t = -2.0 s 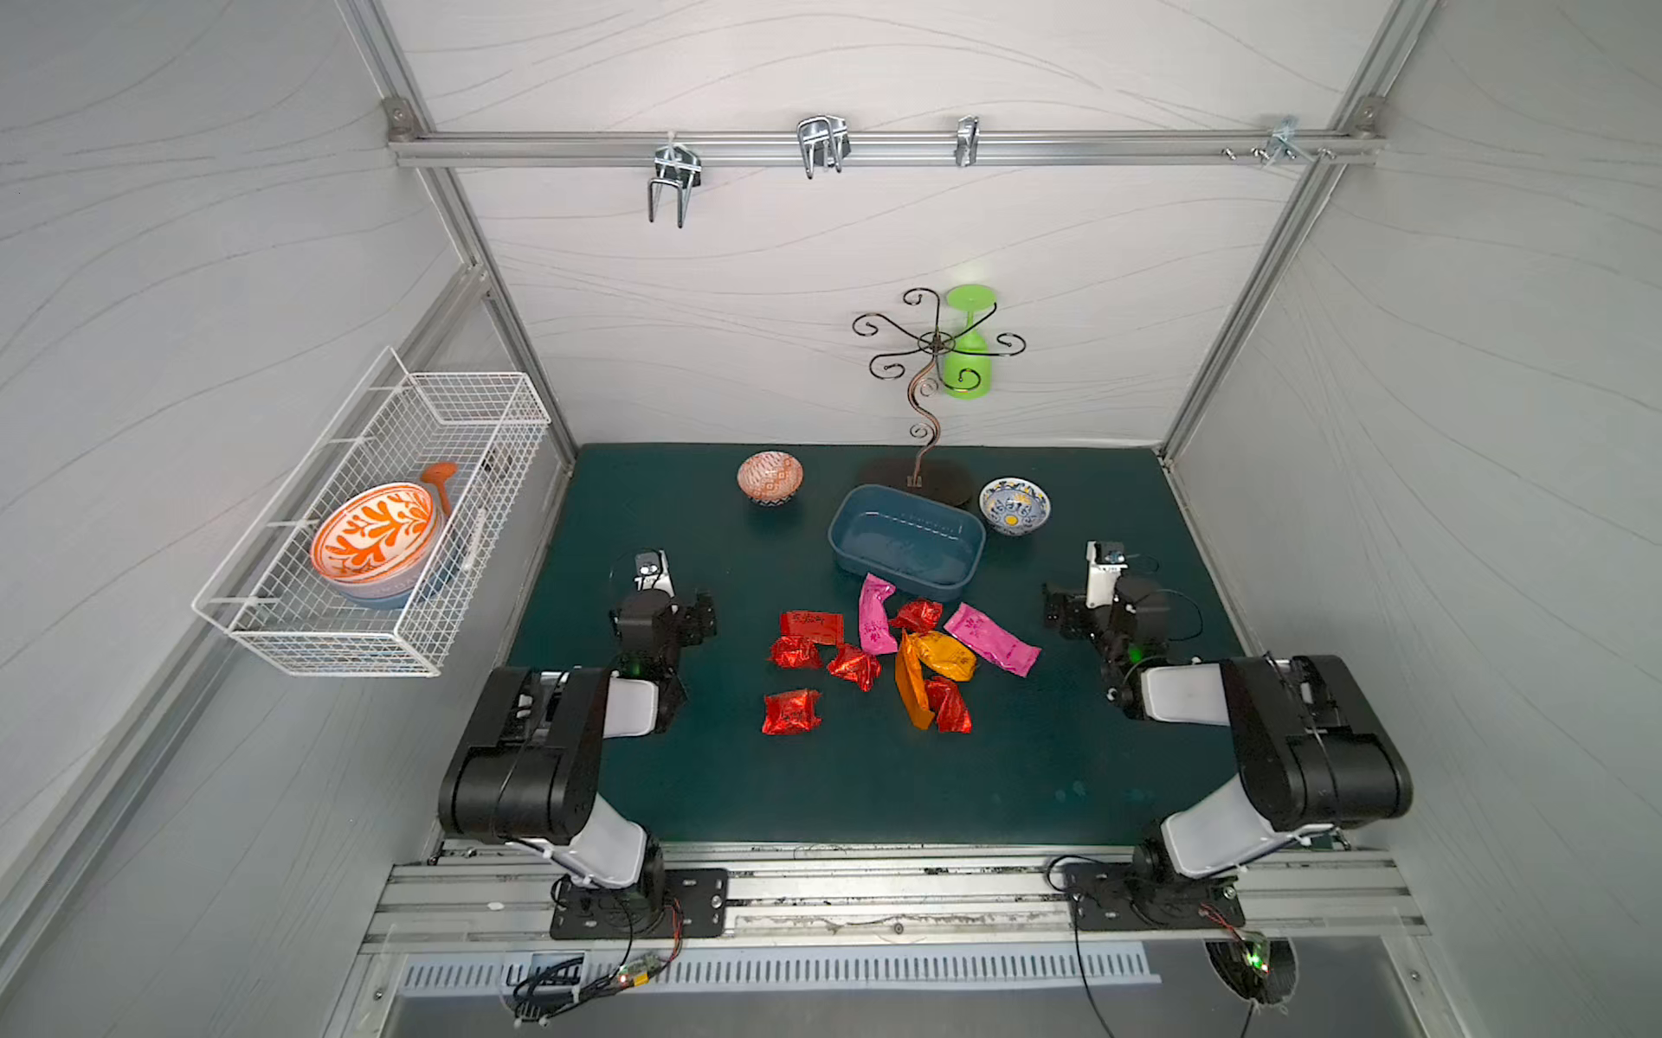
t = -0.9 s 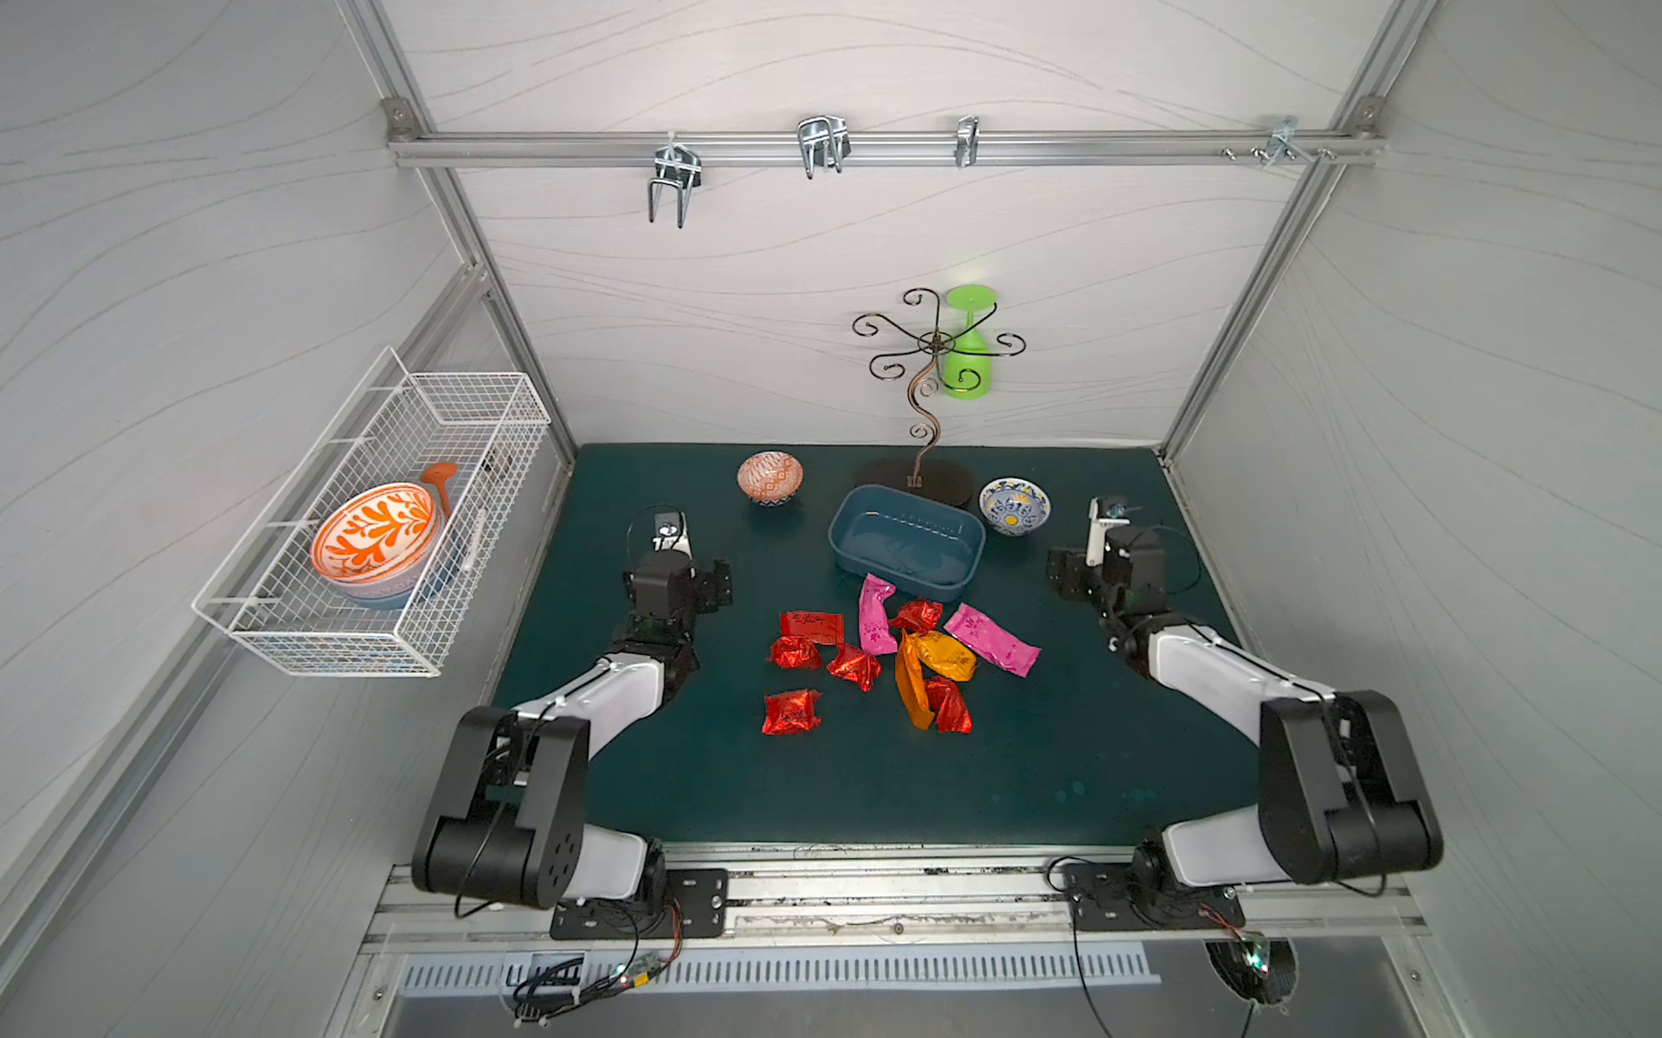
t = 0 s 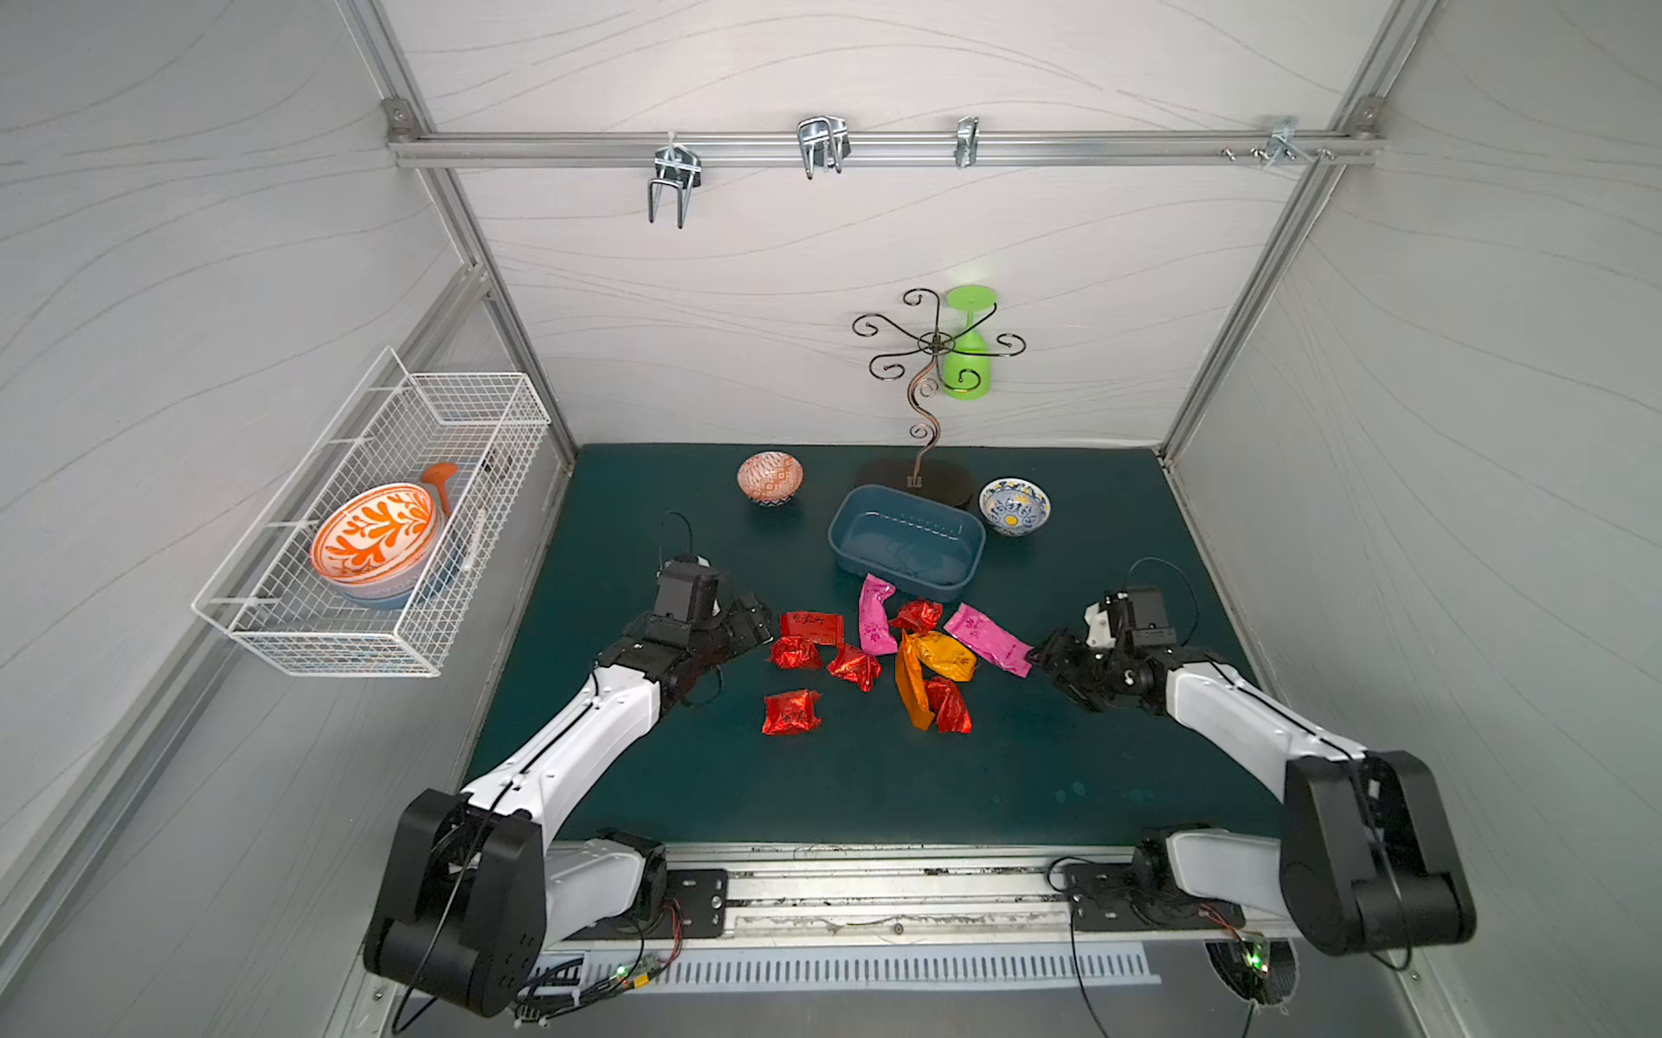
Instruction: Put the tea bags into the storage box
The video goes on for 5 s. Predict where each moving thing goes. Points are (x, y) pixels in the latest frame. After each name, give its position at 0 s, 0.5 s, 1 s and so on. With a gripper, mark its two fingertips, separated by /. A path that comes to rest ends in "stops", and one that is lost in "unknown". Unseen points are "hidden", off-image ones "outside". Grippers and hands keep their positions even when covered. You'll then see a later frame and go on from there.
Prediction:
blue storage box: (906, 540) (906, 540) (906, 540) (906, 540) (908, 543) (911, 551) (920, 563) stops
wide pink tea bag: (989, 638) (989, 638) (992, 638) (988, 581) (941, 550) (924, 583) (930, 598) stops
right gripper: (1031, 670)/(1044, 638) (1026, 664)/(1039, 641) (1028, 659)/(1031, 651) (1028, 601)/(1031, 593) (981, 564)/(983, 556) (959, 592)/(961, 582) (955, 596)/(960, 577) (949, 630)/(950, 602) (936, 706)/(921, 675) (942, 716)/(925, 688) (939, 696)/(932, 686)

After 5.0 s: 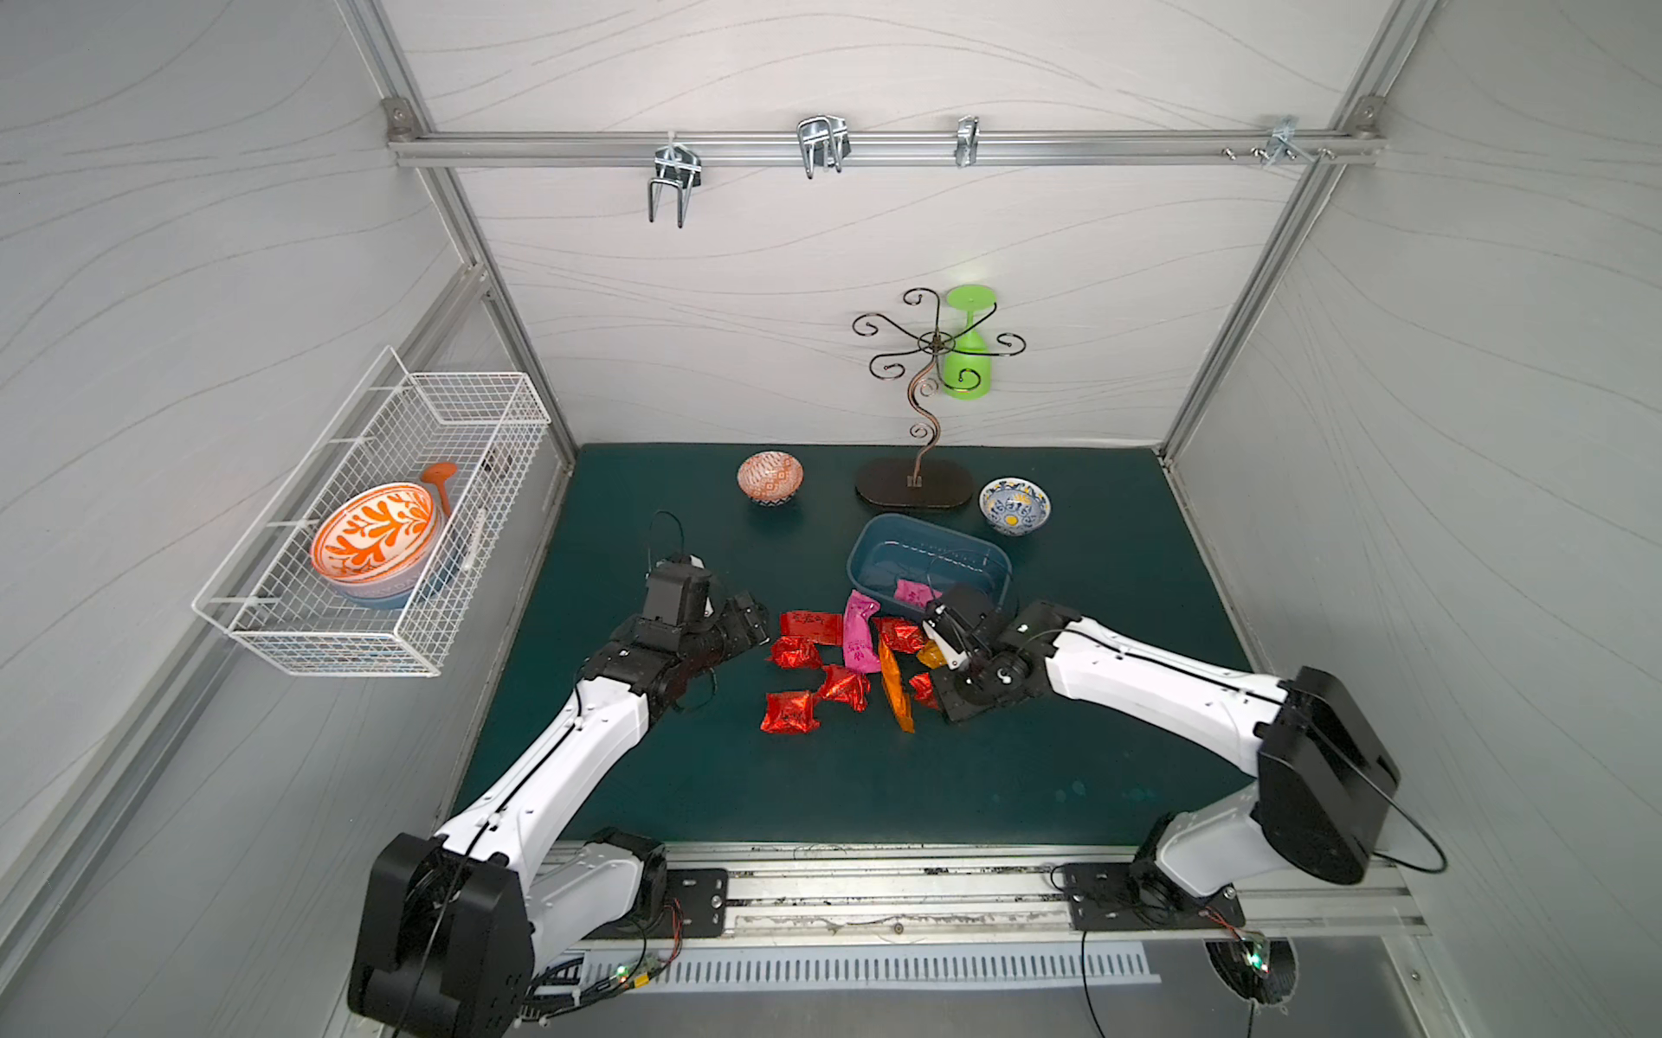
yellow tea bag: (950, 659) (953, 659) (953, 659) (953, 659) (953, 659) (953, 659) (954, 659) (961, 665) (974, 680) (969, 571) (969, 555)
red foil tea bag: (930, 690) (945, 623) (948, 561) (950, 579) stops
right gripper: (938, 701)/(930, 690) (963, 631)/(958, 620) (958, 568)/(956, 558) (961, 589)/(958, 563) (986, 647)/(992, 616) (979, 675)/(992, 646) (975, 667)/(982, 653) (983, 670)/(986, 662) (1000, 685)/(1002, 677) (995, 581)/(997, 573) (992, 563)/(995, 555)

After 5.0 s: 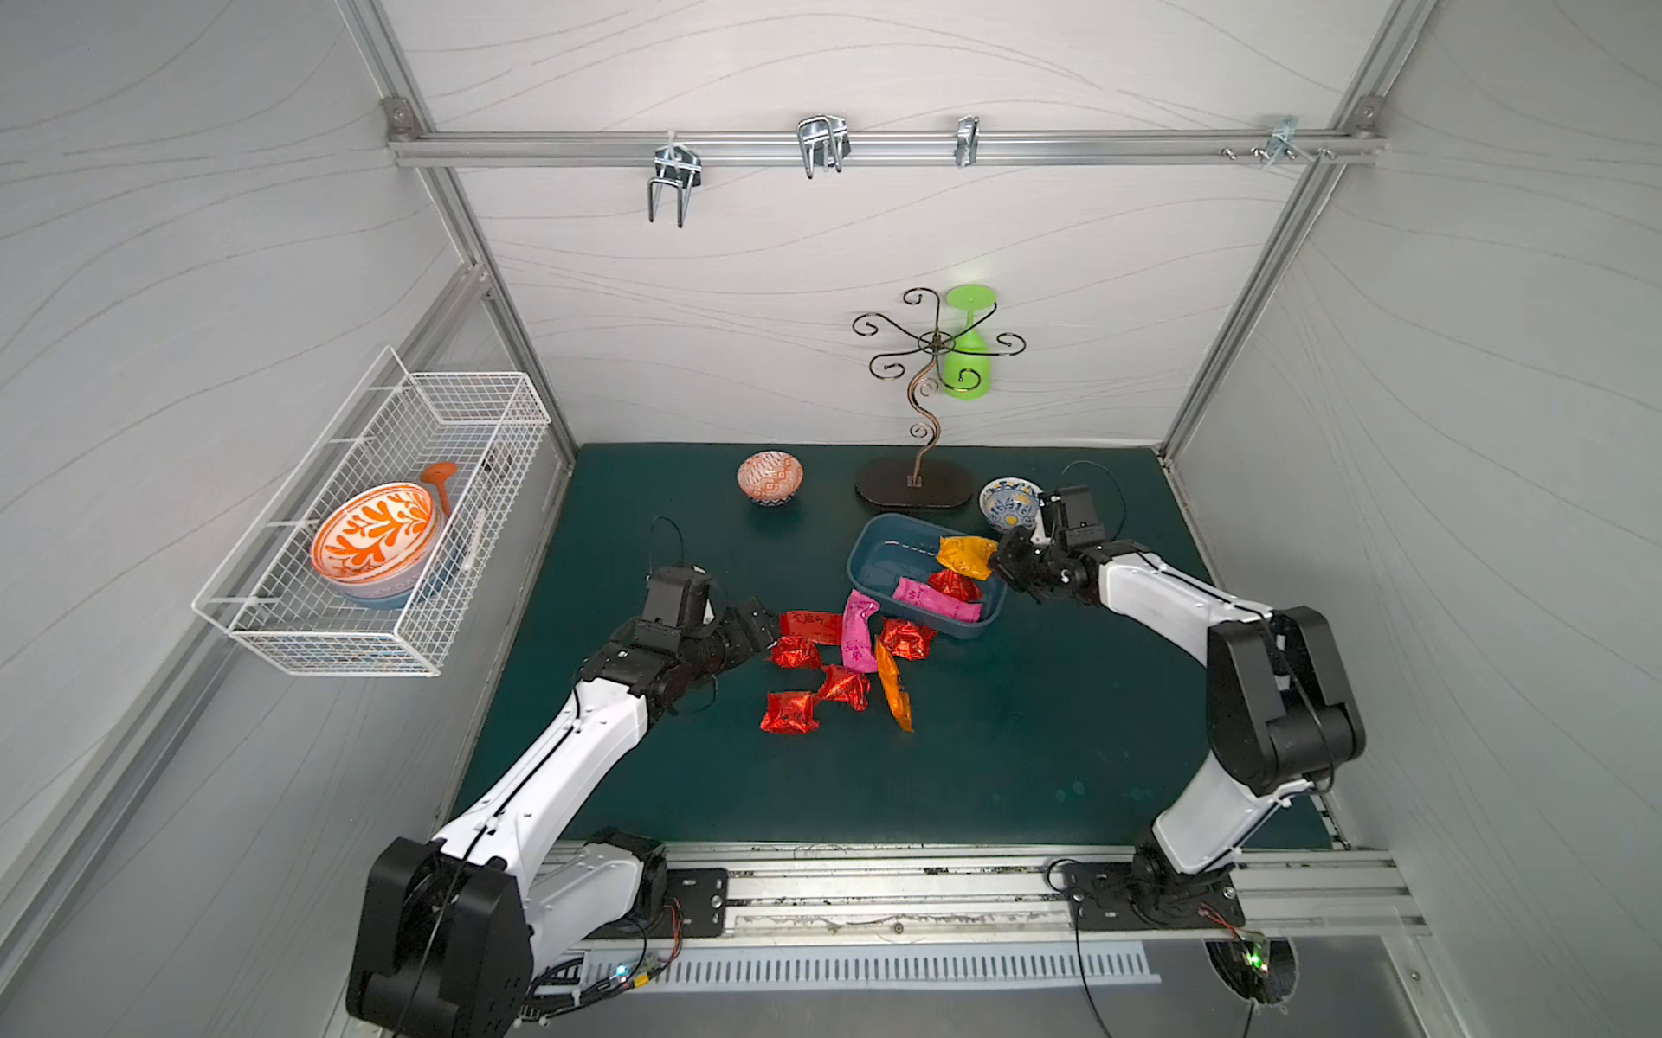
long orange tea bag: (893, 685) (893, 685) (893, 685) (893, 685) hidden hidden hidden hidden (927, 561) (916, 564) (903, 566)
right gripper: (992, 563)/(995, 555) (986, 568)/(990, 549) (957, 601)/(963, 569) (905, 663)/(905, 634) (875, 680)/(871, 655) (858, 685)/(851, 665) (891, 645)/(885, 629) (923, 605)/(920, 593) (938, 581)/(934, 570) (926, 580)/(920, 568) (919, 588)/(912, 572)

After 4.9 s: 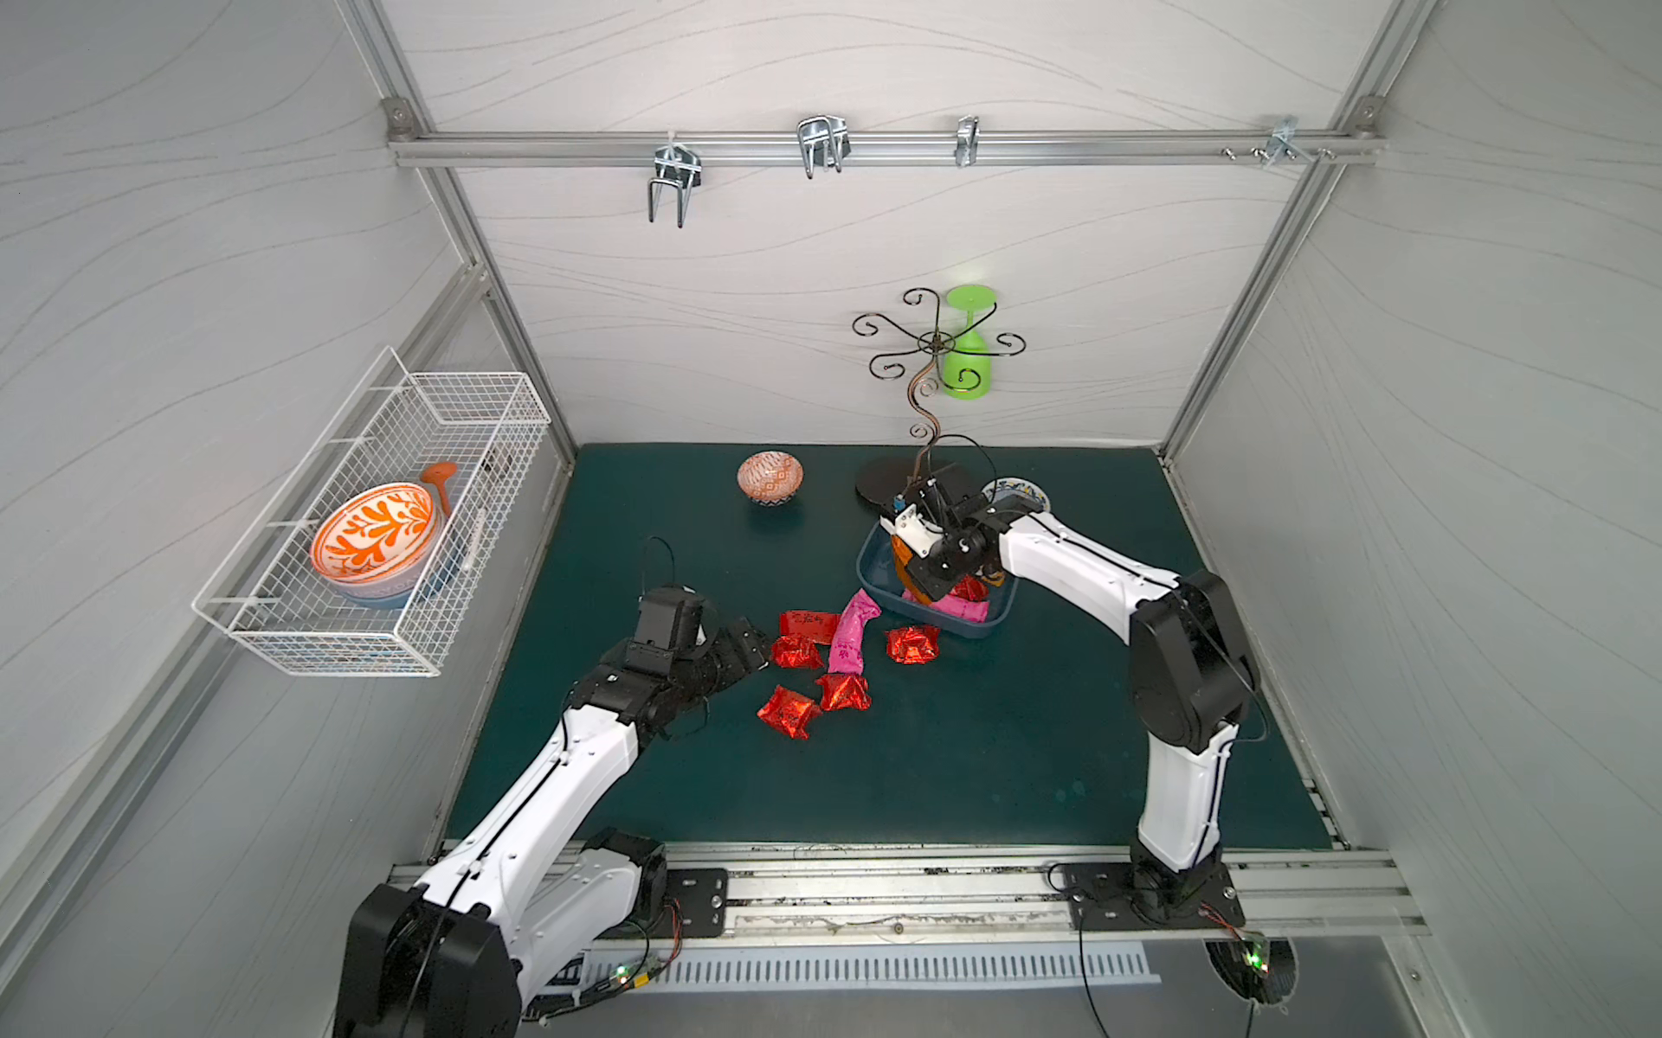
red foil tea bag: (911, 644) (911, 644) (911, 644) (910, 644) (909, 643) (909, 638) (906, 649) (943, 563) (919, 576) (910, 581) hidden
right gripper: (917, 579)/(909, 566) (927, 623)/(922, 597) (922, 639)/(920, 611) (918, 654)/(918, 625) (914, 665)/(916, 638) (911, 657)/(914, 646) (919, 667)/(922, 657) (958, 579)/(958, 568) (934, 584)/(932, 574) (911, 586)/(909, 567) (865, 621)/(865, 593)

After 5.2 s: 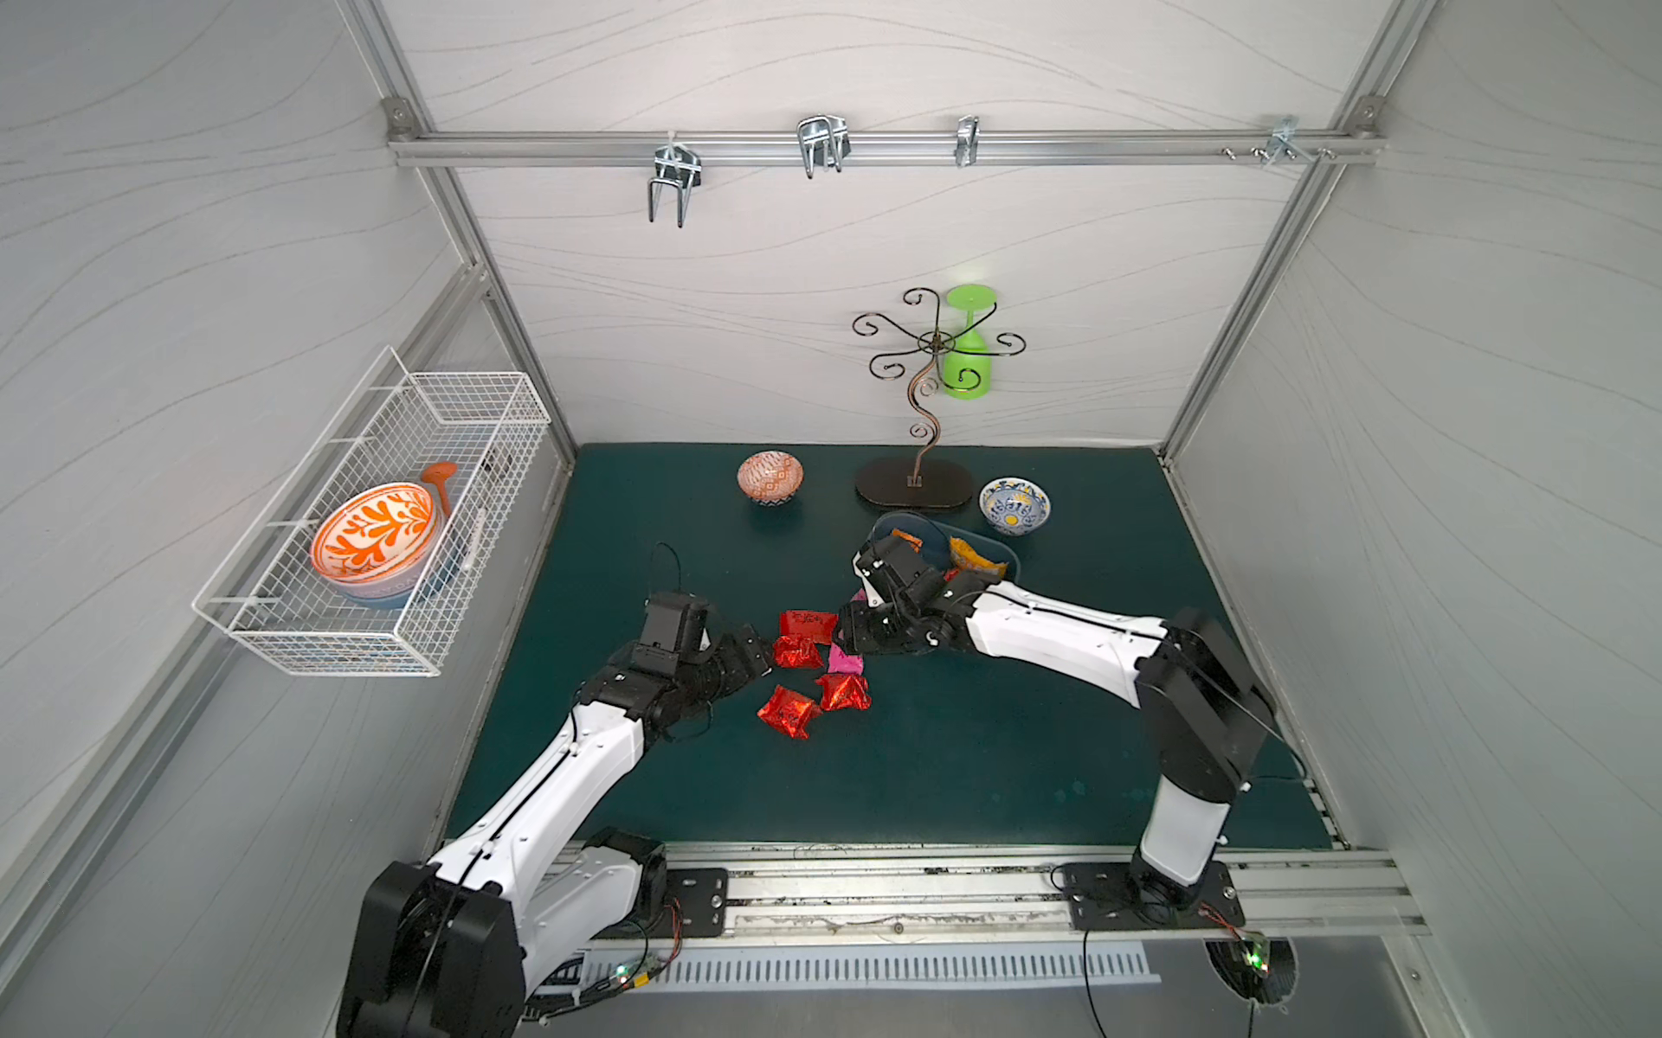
narrow pink tea bag: (852, 631) (855, 626) (852, 615) (843, 602) (881, 562) (917, 545) (906, 553) stops
right gripper: (841, 644)/(841, 615) (850, 634)/(851, 616) (851, 619)/(852, 609) (845, 609)/(847, 599) (887, 568)/(889, 558) (928, 549)/(930, 539) (910, 562)/(913, 548) (892, 580)/(897, 554) (877, 660)/(880, 634) (858, 703)/(854, 674) (852, 709)/(849, 682)

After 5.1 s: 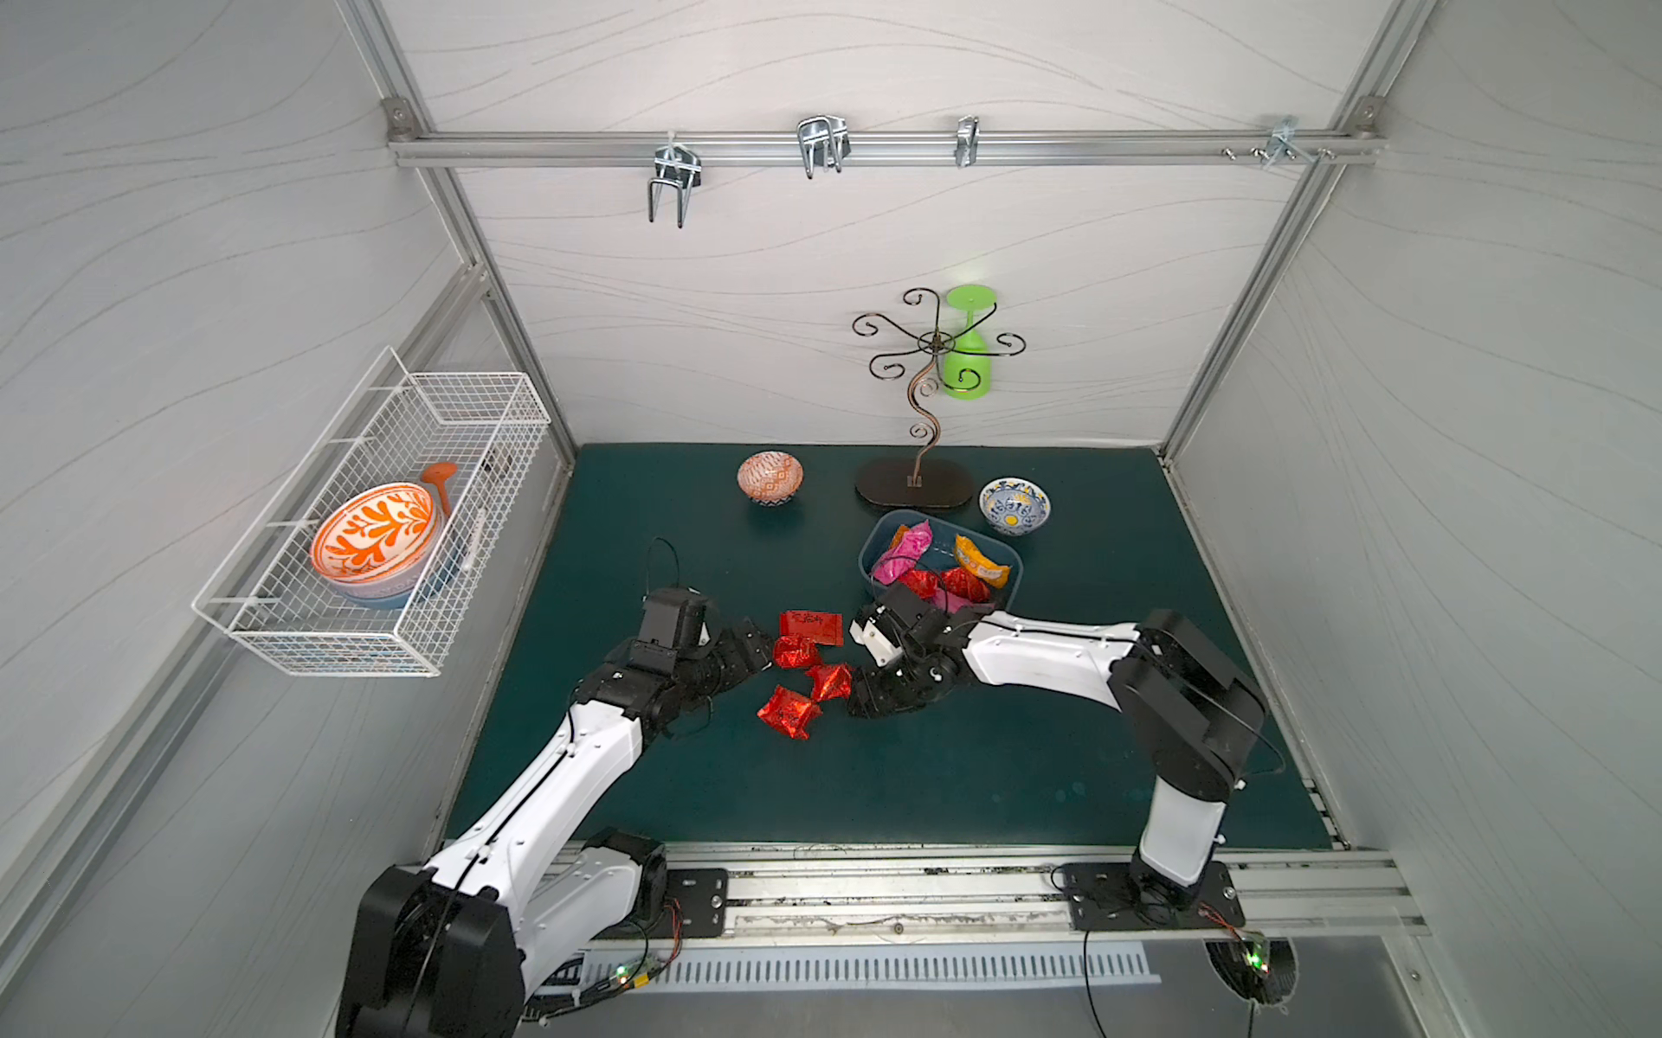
red foil tea bag: (831, 682) (830, 681) (847, 661) (914, 592) (966, 586) (964, 594) (963, 594) hidden hidden hidden hidden
right gripper: (852, 708)/(849, 682) (845, 695)/(847, 680) (861, 670)/(861, 660) (930, 608)/(933, 597) (984, 600)/(987, 587) (982, 602)/(987, 577) (905, 625)/(910, 596) (809, 647)/(809, 619) (802, 649)/(804, 630) (805, 644)/(808, 634) (815, 625)/(818, 615)

